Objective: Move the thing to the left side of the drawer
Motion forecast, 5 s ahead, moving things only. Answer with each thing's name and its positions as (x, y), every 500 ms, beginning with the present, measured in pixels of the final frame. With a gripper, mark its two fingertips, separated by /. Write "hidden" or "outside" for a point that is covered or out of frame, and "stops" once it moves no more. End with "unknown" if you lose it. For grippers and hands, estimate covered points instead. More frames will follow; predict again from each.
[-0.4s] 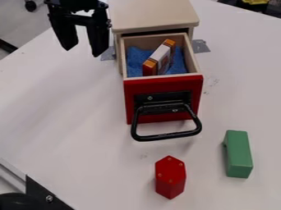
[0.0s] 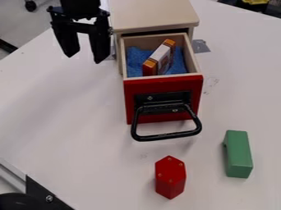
red and white cracker box: (159, 61) (159, 61) (159, 61) (159, 61) (159, 61) (159, 61) (159, 61) (160, 60) (161, 59) (156, 44) (138, 34)
black robot gripper: (72, 55)/(100, 61) (88, 53)/(116, 61) (104, 51)/(132, 61) (119, 50)/(146, 61) (127, 49)/(154, 61) (135, 49)/(163, 61) (143, 48)/(171, 61) (147, 53)/(171, 65) (157, 53)/(172, 63) (155, 39)/(170, 46) (136, 28)/(152, 35)

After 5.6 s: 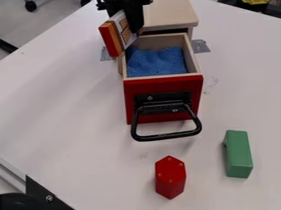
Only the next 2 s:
red and white cracker box: (122, 31) (68, 47) (52, 67) (47, 89) (43, 102)
black robot gripper: (120, 24)/(135, 31) (66, 40)/(83, 46) (52, 58)/(67, 63) (46, 76)/(62, 81) (43, 87)/(58, 92)

